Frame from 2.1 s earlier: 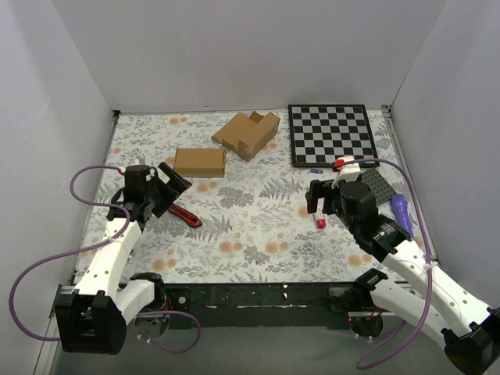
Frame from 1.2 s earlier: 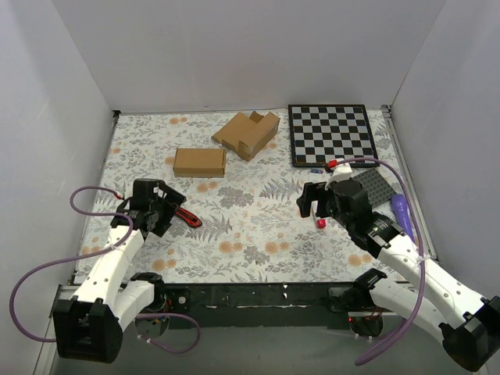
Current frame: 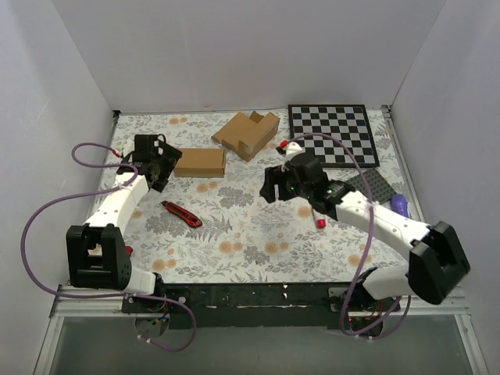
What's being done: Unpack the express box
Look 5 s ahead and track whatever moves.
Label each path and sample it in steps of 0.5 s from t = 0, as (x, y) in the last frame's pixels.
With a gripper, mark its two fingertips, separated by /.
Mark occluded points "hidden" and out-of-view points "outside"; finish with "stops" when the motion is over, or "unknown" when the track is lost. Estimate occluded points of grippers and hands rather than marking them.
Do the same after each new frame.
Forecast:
taped brown cardboard box: (199, 162) (199, 162) (199, 162) (199, 163) (201, 164) (217, 179) (242, 201) (251, 212) stops
robot's left gripper: (166, 181)/(179, 156) (163, 173)/(175, 152) (168, 168)/(179, 148) (175, 170)/(183, 154) (177, 168)/(184, 155) (196, 180)/(205, 170) (219, 202)/(231, 194) (222, 207)/(240, 194) (208, 209)/(221, 197) (212, 219)/(213, 218) (220, 220)/(221, 219)
robot's right gripper: (261, 191)/(278, 185) (228, 163)/(246, 159) (215, 158)/(232, 157) (214, 163)/(229, 163) (215, 166)/(225, 166) (235, 184)/(244, 184) (262, 212)/(270, 211) (269, 217)/(284, 213) (293, 226)/(298, 225) (293, 229)/(293, 229) (280, 224)/(280, 224)

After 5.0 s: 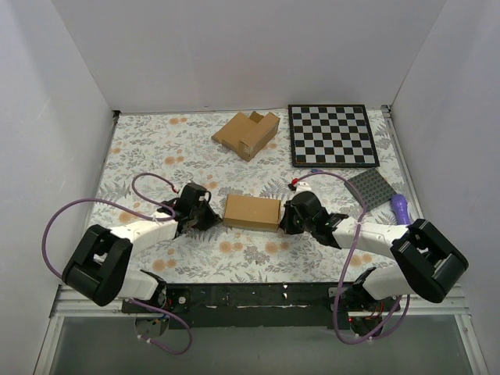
taped brown cardboard box: (252, 213) (249, 213) (248, 213) (248, 212) (250, 212) (251, 210) (252, 206) (253, 202) stops
robot's left gripper: (220, 220)/(221, 219) (225, 218)/(226, 217) (201, 204)/(202, 203) (216, 217)/(217, 217) (219, 219)/(220, 218) (220, 216)/(221, 215) (221, 208)/(222, 207) (223, 196)/(224, 195) (229, 178)/(233, 175) (187, 201)/(207, 183) (177, 232)/(192, 208)
robot's right gripper: (280, 224)/(280, 224) (275, 220)/(275, 220) (283, 224)/(283, 224) (278, 230)/(278, 230) (276, 229)/(276, 229) (278, 225)/(278, 225) (279, 217)/(279, 217) (280, 206)/(280, 206) (282, 200)/(282, 200) (289, 212)/(301, 209) (291, 220)/(301, 216)

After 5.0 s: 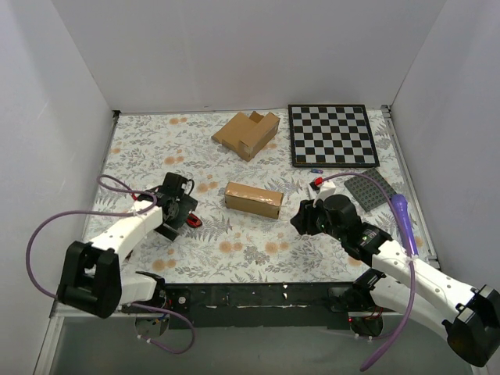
red and black utility knife: (182, 214) (182, 214) (181, 216) (201, 191) (221, 183) (241, 182) (246, 182) (250, 181) (249, 208) (250, 228) (251, 229)
robot's left gripper: (177, 233)/(192, 210) (181, 223)/(192, 205) (182, 223)/(187, 215) (197, 192)/(203, 183) (232, 192)/(238, 184) (244, 197)/(251, 189) (245, 198)/(252, 190) (226, 195)/(245, 177) (211, 174)/(234, 166) (243, 194)/(252, 205) (248, 220)/(249, 228)
robot's right gripper: (291, 220)/(301, 217) (289, 218)/(299, 214) (289, 217)/(299, 214) (272, 214)/(284, 207) (239, 218)/(252, 206) (241, 204)/(256, 196) (242, 204)/(248, 202) (251, 201)/(255, 199) (262, 224)/(265, 221) (266, 240)/(267, 237) (267, 238)/(267, 235)

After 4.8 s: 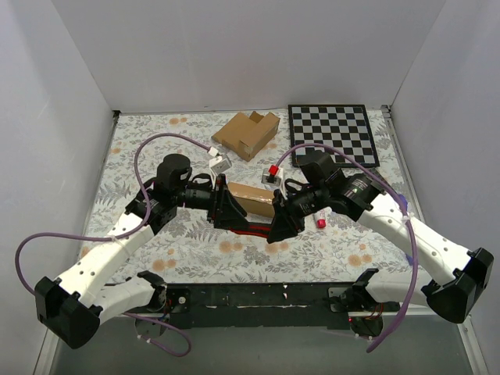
red and black utility knife: (251, 229) (251, 230) (252, 230) (260, 217) (267, 204) (265, 207) (264, 209) (265, 208) (266, 208) (272, 206) (302, 198)
robot's left gripper: (247, 214)/(250, 224) (249, 226)/(250, 232) (253, 232)/(253, 235) (258, 219)/(259, 222) (258, 207)/(259, 210) (261, 207)/(261, 209) (262, 208)/(262, 210) (263, 205)/(263, 207) (265, 204)/(264, 206) (264, 204)/(266, 209) (248, 188)/(260, 192)
robot's right gripper: (266, 239)/(267, 235) (267, 238)/(268, 235) (269, 240)/(270, 235) (267, 211)/(281, 195) (272, 198)/(285, 188) (263, 195)/(271, 187) (260, 196)/(263, 191) (259, 197)/(262, 192) (260, 196)/(261, 194) (264, 197)/(266, 195) (297, 183)/(301, 181)

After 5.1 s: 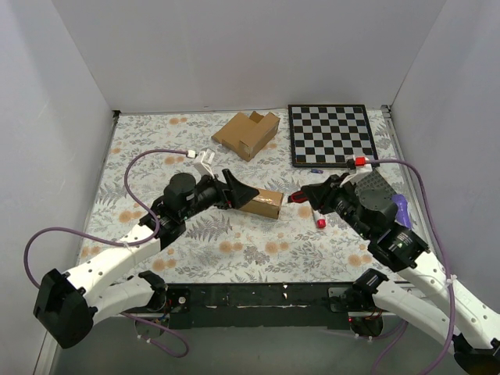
red and black utility knife: (310, 195) (318, 197) (314, 187) (311, 192) (304, 204) (298, 201) (295, 195) (301, 195) (307, 195) stops
robot's left gripper: (242, 189)/(258, 190) (215, 200)/(234, 191) (218, 200)/(239, 188) (224, 180)/(247, 177) (223, 168)/(245, 169) (221, 190)/(241, 191) (217, 187)/(241, 186) (240, 189)/(259, 201) (242, 189)/(261, 196) (239, 199)/(258, 200) (221, 196)/(242, 193)
robot's right gripper: (303, 186)/(307, 185) (313, 185)/(318, 185) (308, 175)/(313, 176) (303, 182)/(308, 183) (299, 201)/(304, 201) (289, 199)/(294, 199) (290, 190)/(295, 190) (299, 188)/(304, 188) (299, 189)/(304, 189) (299, 185)/(303, 186) (302, 187)/(307, 187)

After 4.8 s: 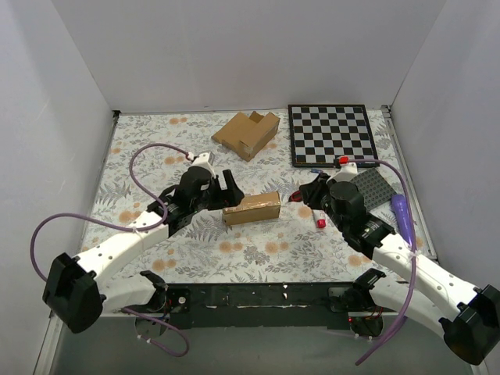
red and black utility knife: (309, 194) (309, 194) (308, 196) (306, 195) (304, 193) (303, 194) (304, 196) (303, 197) (300, 197) stops
robot's left gripper: (221, 197)/(243, 194) (247, 199)/(263, 198) (252, 202)/(266, 200) (252, 200)/(265, 198) (252, 200)/(265, 198) (252, 200)/(265, 198) (253, 200)/(261, 197) (253, 199)/(258, 198) (246, 193)/(264, 193) (204, 172)/(224, 167) (207, 190)/(219, 186)
robot's right gripper: (302, 186)/(306, 186) (302, 185)/(307, 186) (303, 188)/(307, 188) (299, 183)/(303, 184) (296, 183)/(300, 184) (295, 184)/(299, 185) (295, 187)/(299, 187) (296, 189)/(300, 189) (290, 190)/(294, 190) (289, 189)/(293, 189) (287, 188)/(291, 187)

